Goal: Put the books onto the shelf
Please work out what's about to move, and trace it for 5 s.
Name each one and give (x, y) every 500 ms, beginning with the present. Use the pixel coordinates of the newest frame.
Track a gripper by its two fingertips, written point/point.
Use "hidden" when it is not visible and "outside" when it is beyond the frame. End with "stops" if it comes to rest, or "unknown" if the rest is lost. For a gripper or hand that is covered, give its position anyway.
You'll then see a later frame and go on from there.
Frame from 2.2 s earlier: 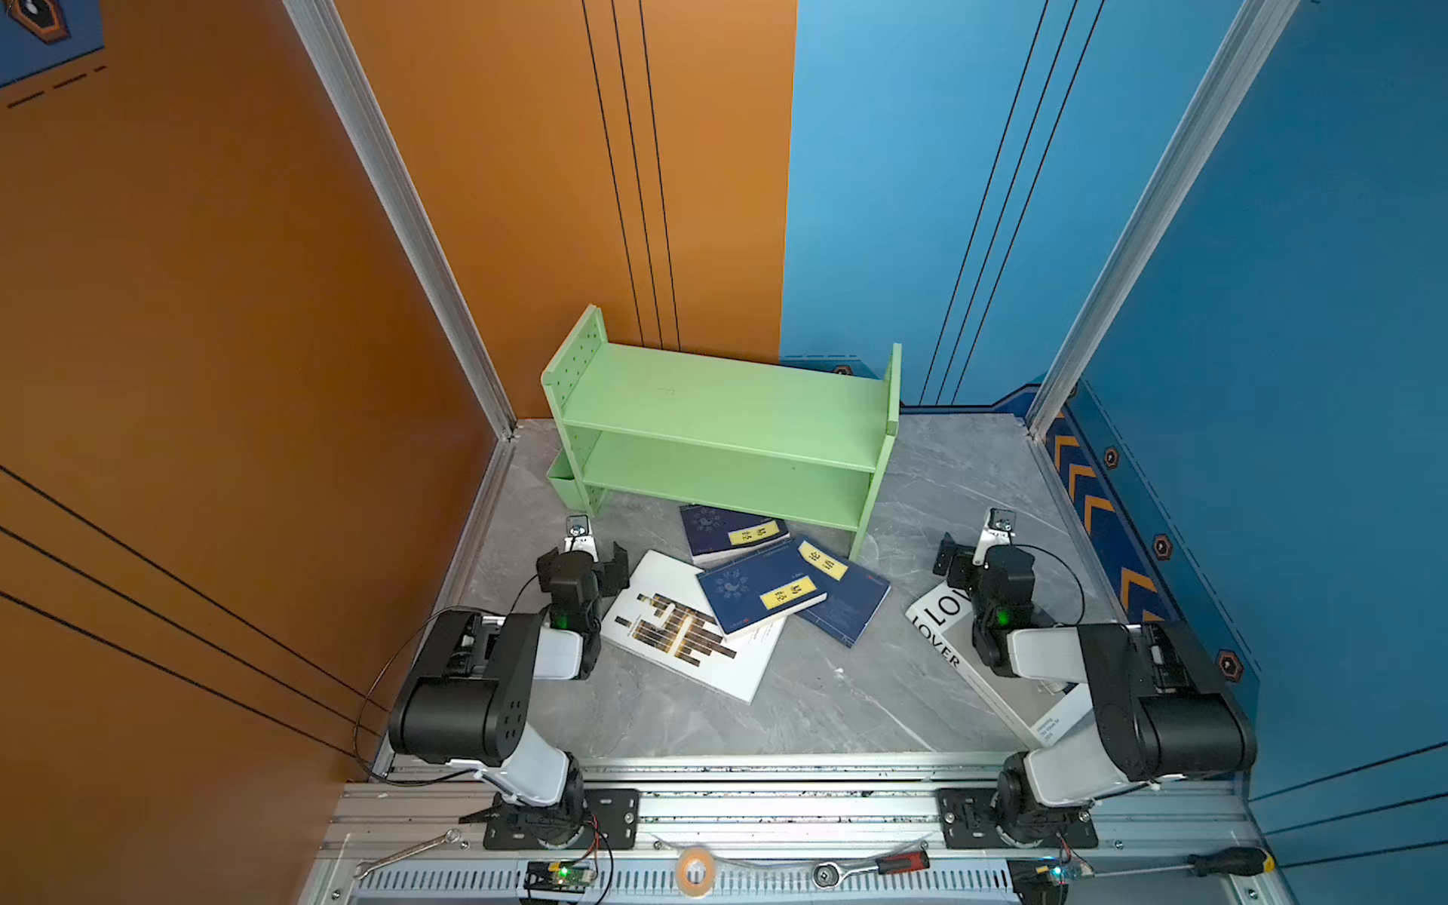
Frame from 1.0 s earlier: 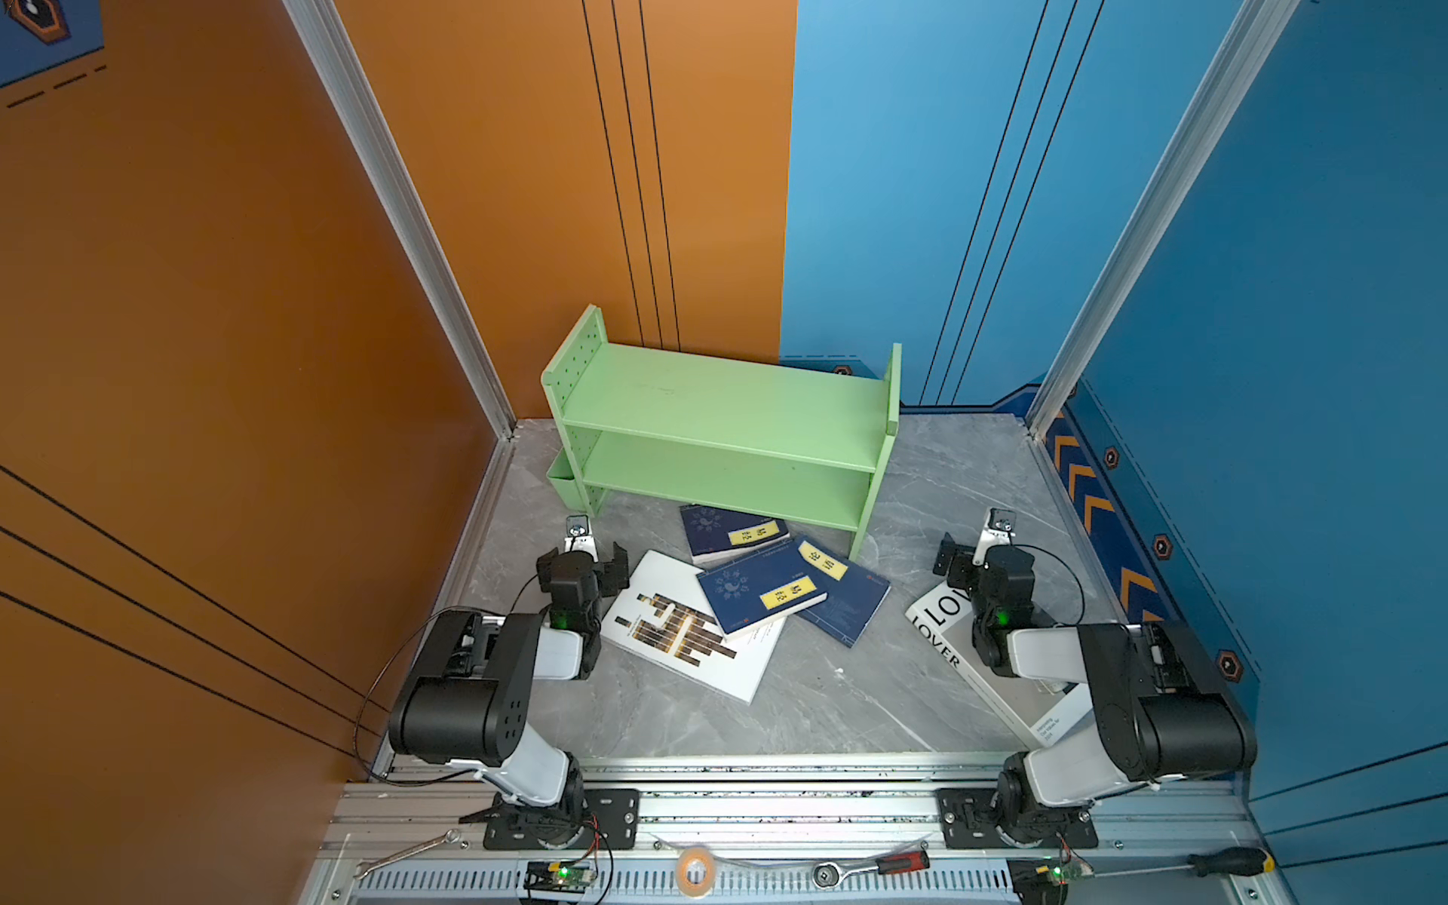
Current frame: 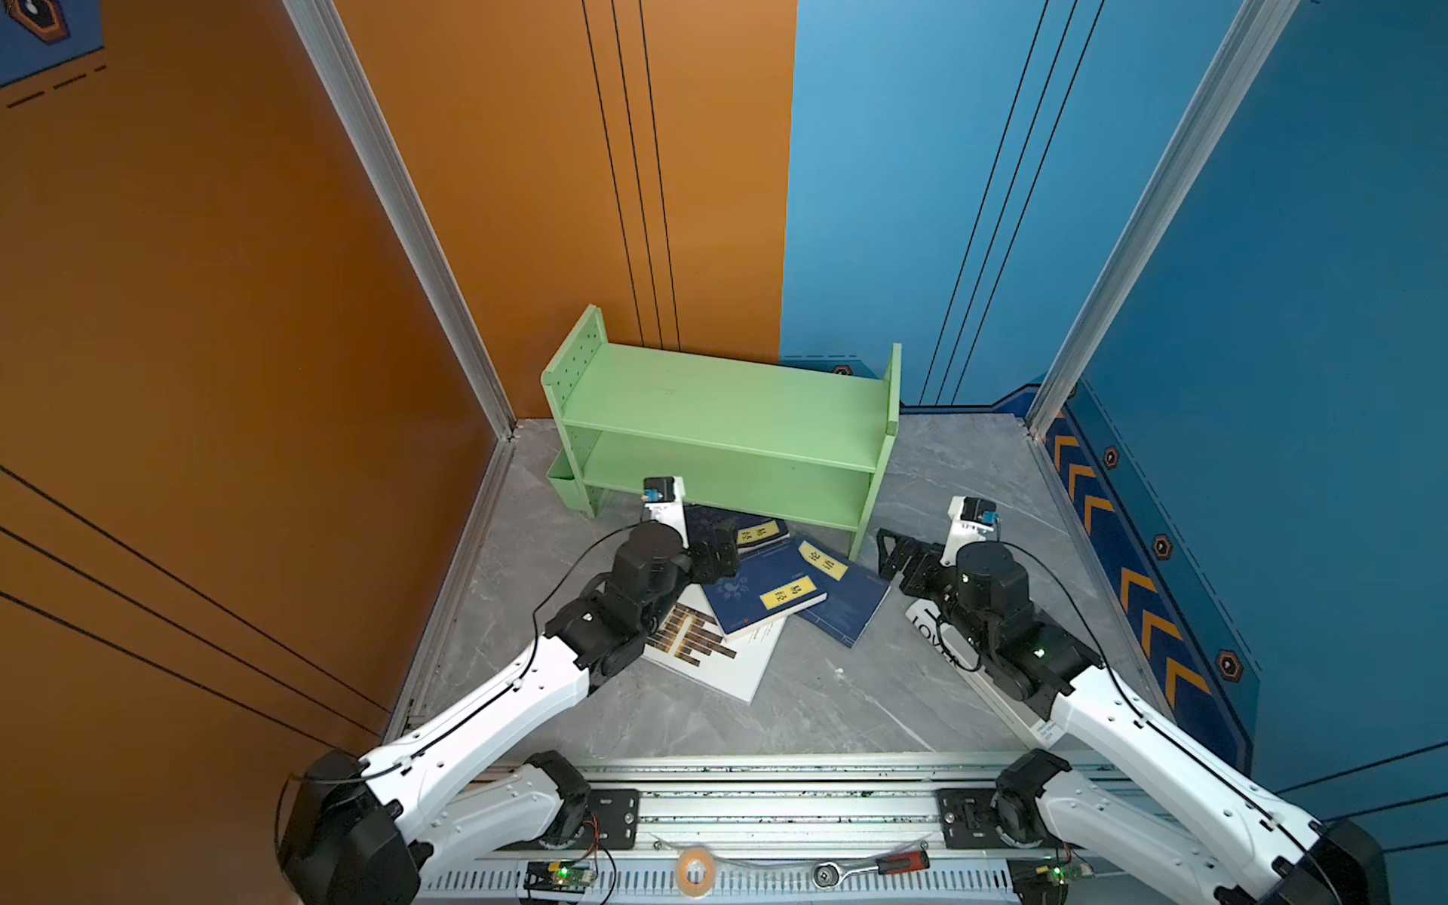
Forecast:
robot's left gripper: (674, 520)/(732, 519) (687, 552)/(740, 540) (684, 570)/(739, 565) (826, 578)/(874, 602) (894, 594)/(938, 627) (765, 550)/(817, 572) (585, 591)/(641, 573) (580, 618)/(629, 588) (600, 617)/(646, 588) (607, 608)/(653, 581) (587, 597)/(634, 570)
robot's right gripper: (880, 532)/(932, 546) (840, 555)/(886, 579) (895, 564)/(941, 602) (1018, 594)/(1052, 653) (1030, 621)/(1062, 684) (931, 614)/(970, 661) (792, 641)/(843, 664) (739, 643)/(787, 662) (715, 647)/(760, 662) stops

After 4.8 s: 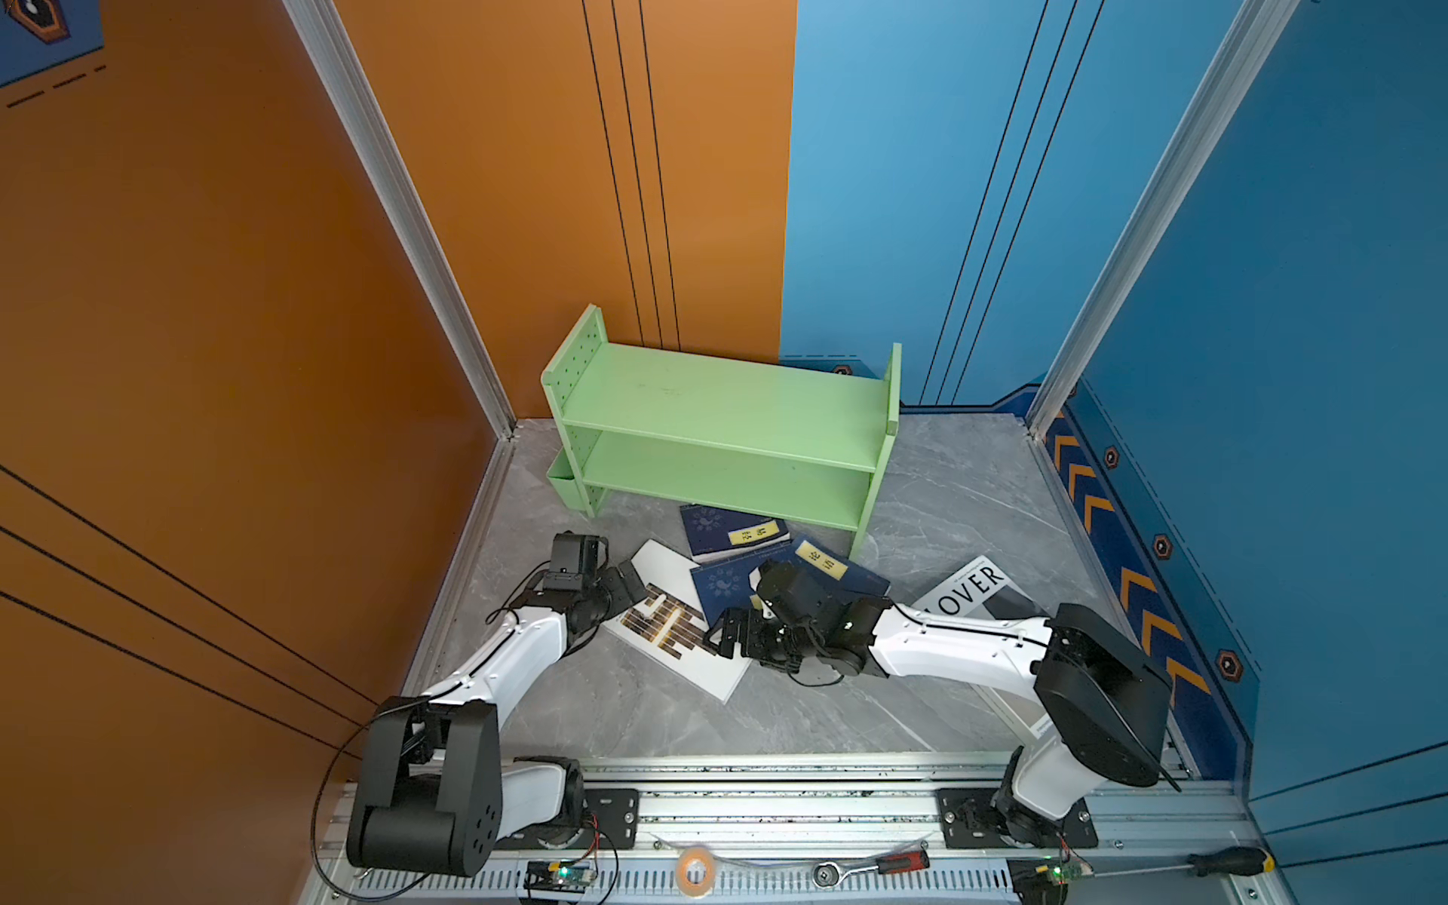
white book with brown stripes: (685, 618) (685, 618) (699, 620) (717, 631) (729, 612) (730, 591) (729, 569) (743, 592) (749, 604) stops
navy book with yellow label: (753, 584) (753, 584) (768, 584) (790, 591) (795, 568) (794, 558) stops
robot's left gripper: (592, 610)/(639, 583) (588, 597)/(634, 571) (607, 608)/(651, 581) (632, 607)/(671, 580) (642, 577)/(675, 546) (641, 515)/(669, 491) (640, 514)/(667, 491) (667, 601)/(703, 579) (663, 637)/(704, 614) (670, 631)/(710, 608) (680, 629)/(718, 604)
robot's right gripper: (705, 640)/(750, 652) (709, 644)/(756, 657) (719, 650)/(766, 663) (745, 655)/(795, 669) (754, 641)/(806, 658) (752, 616)/(805, 627) (751, 620)/(805, 626) (782, 575)/(835, 584) (795, 582)/(845, 595) (809, 607)/(846, 634) (786, 628)/(817, 657)

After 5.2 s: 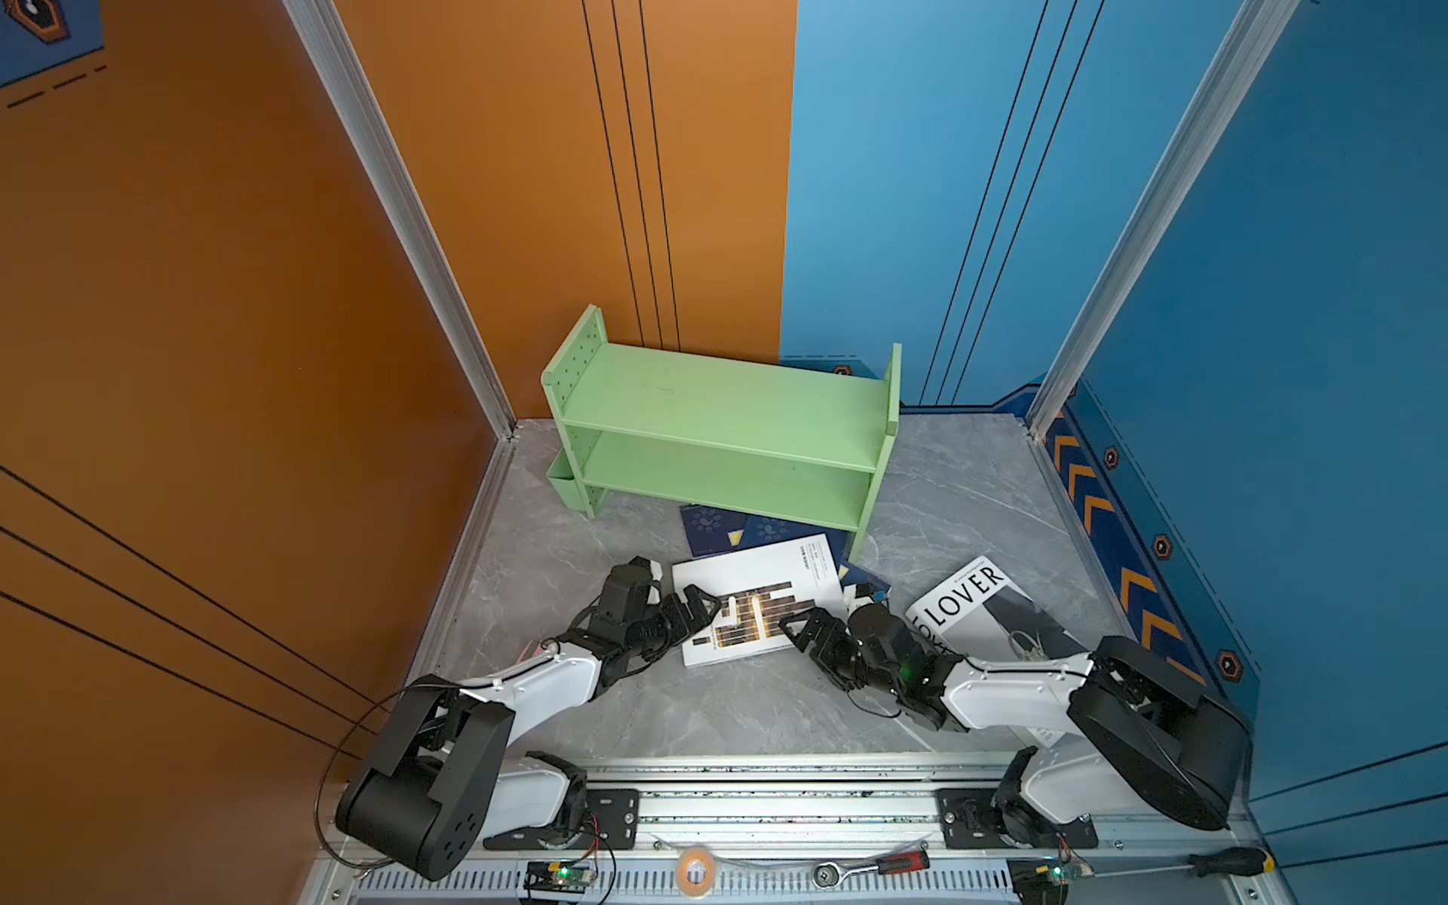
white book with brown stripes: (758, 600) (760, 597) (761, 590) (768, 596) (789, 614) (787, 609) (776, 605) (765, 600) (754, 592) (743, 584) (727, 581)
robot's left gripper: (683, 630)/(720, 605) (689, 631)/(724, 605) (691, 633)/(725, 607) (661, 614)/(693, 584) (643, 603)/(670, 571) (668, 621)/(692, 587) (693, 673)/(708, 625) (696, 669)/(706, 620) (702, 664)/(710, 618) (703, 626)/(706, 598) (691, 600)/(691, 588)
robot's right gripper: (782, 623)/(811, 652) (789, 606)/(807, 629) (789, 600)/(797, 614) (794, 579)/(801, 588) (827, 579)/(837, 588) (824, 572)/(832, 582) (819, 567)/(826, 577) (804, 570)/(811, 581) (798, 562)/(803, 573) (790, 561)/(793, 573) (781, 568)/(788, 588)

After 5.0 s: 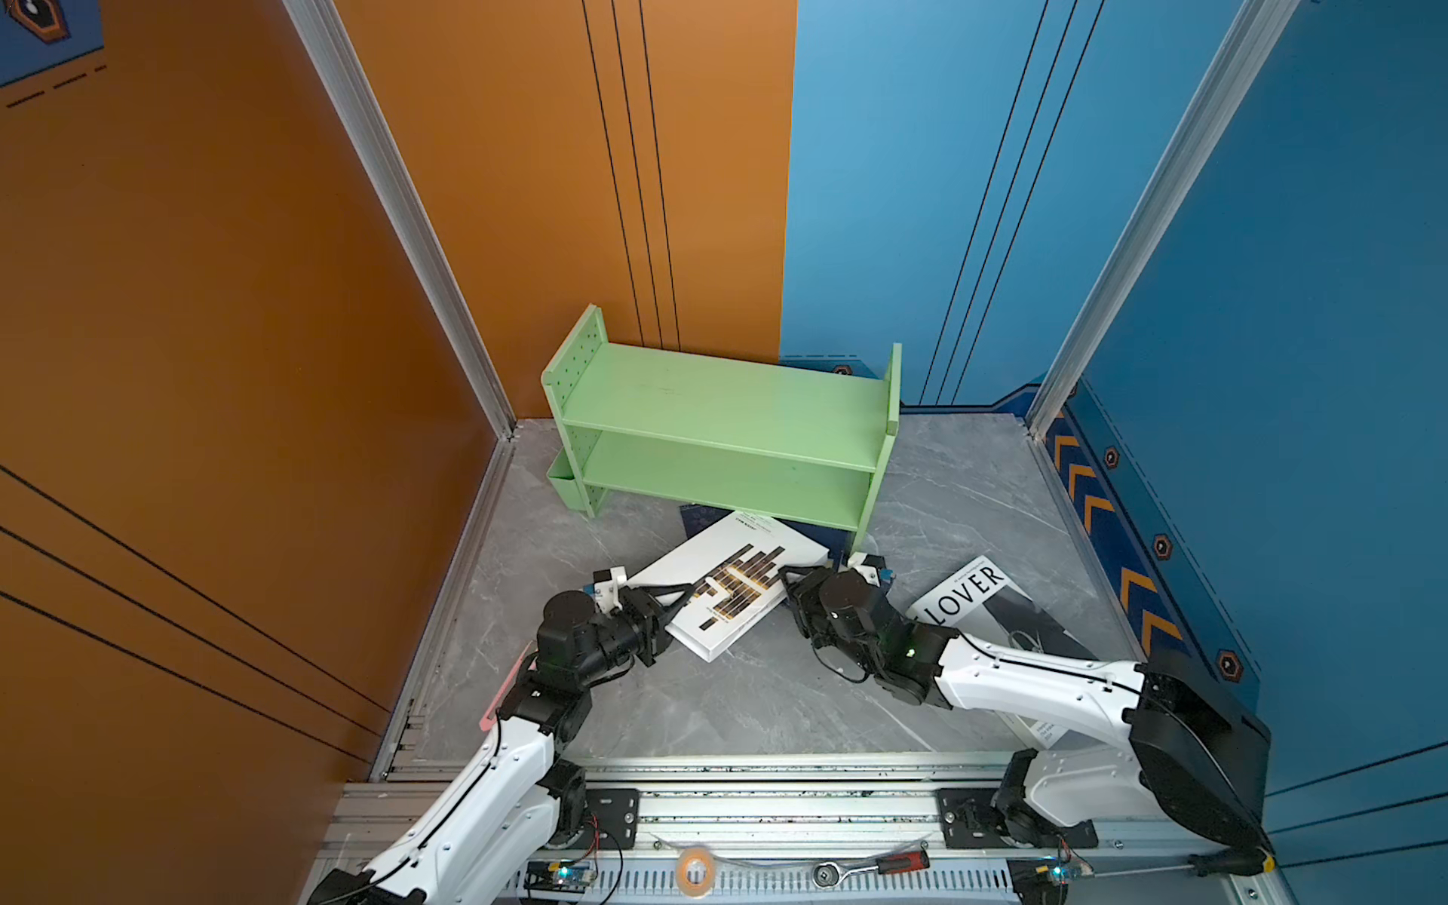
white book with brown stripes: (728, 581) (723, 559) (728, 525) (735, 479) (742, 433) (751, 412) (760, 410) (764, 410) (778, 412) stops
robot's left gripper: (692, 600)/(692, 588) (672, 591)/(674, 578) (674, 536)/(676, 527) (671, 422)/(673, 415) (685, 414)/(688, 406) (704, 416)/(707, 408) (702, 414)/(713, 400) (676, 414)/(702, 398) (649, 428)/(690, 407) (677, 464)/(695, 428) (704, 448)/(715, 417)
robot's right gripper: (782, 568)/(789, 588) (792, 540)/(809, 574) (847, 499)/(877, 521) (877, 451)/(915, 462) (881, 430)/(924, 448) (853, 415)/(900, 438) (848, 406)/(895, 430) (849, 409)/(894, 432) (853, 426)/(899, 449) (867, 425)/(914, 449) (871, 431)/(917, 455)

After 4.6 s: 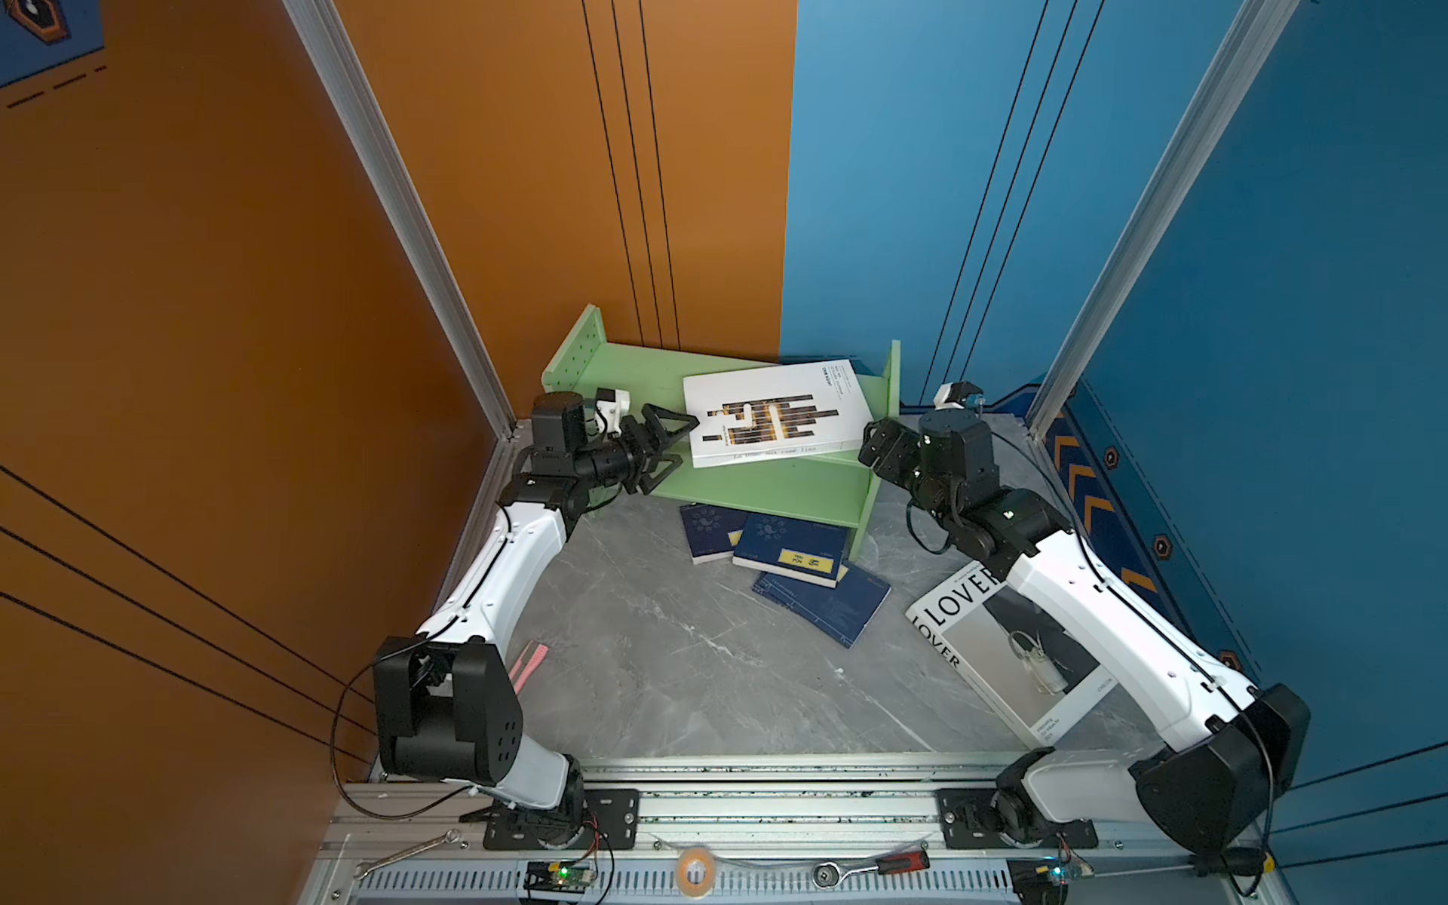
robot's left gripper: (682, 458)/(698, 422) (705, 448)/(716, 418) (708, 460)/(721, 432) (722, 456)/(730, 436) (709, 447)/(713, 437) (682, 448)/(684, 438) (700, 446)/(703, 433) (708, 443)/(712, 432) (707, 427)/(709, 416) stops

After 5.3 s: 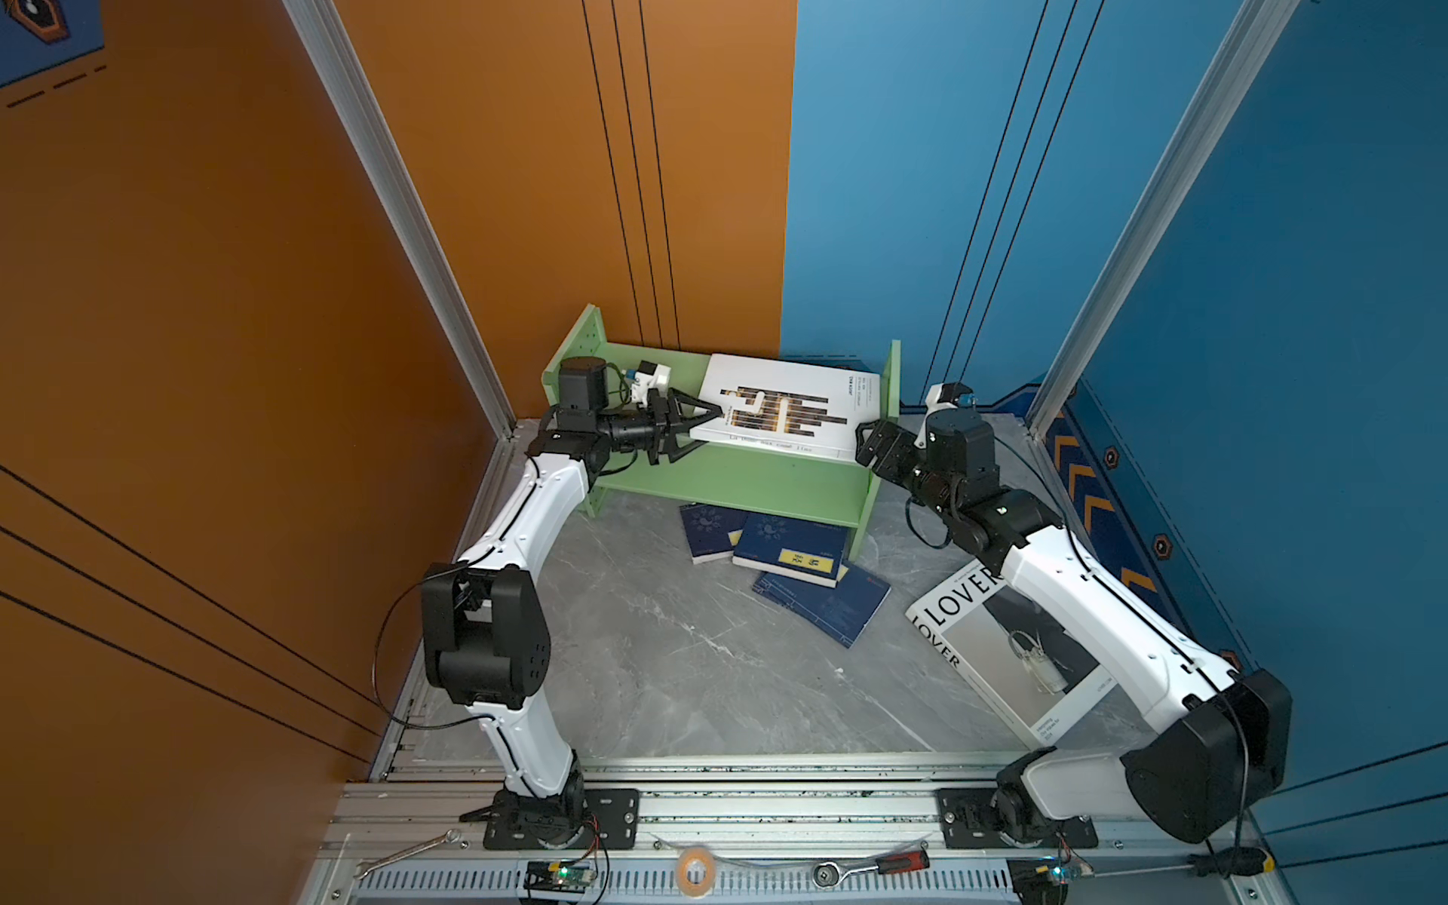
robot's left gripper: (715, 433)/(721, 411) (677, 419)/(693, 392) (659, 422)/(686, 401) (690, 412)/(719, 397) (696, 413)/(725, 399) (695, 416)/(727, 404) (653, 446)/(690, 432) (757, 542)/(803, 567) (878, 579)/(922, 611) (907, 580)/(949, 604) (924, 604)/(948, 616)
robot's right gripper: (860, 428)/(904, 449) (867, 432)/(912, 455) (866, 431)/(911, 453) (865, 422)/(911, 444) (854, 424)/(899, 445) (852, 426)/(898, 446) (926, 448)/(977, 474) (1016, 542)/(1064, 586) (1036, 609)/(1080, 668) (1035, 644)/(1076, 706) (1027, 652)/(1067, 714)

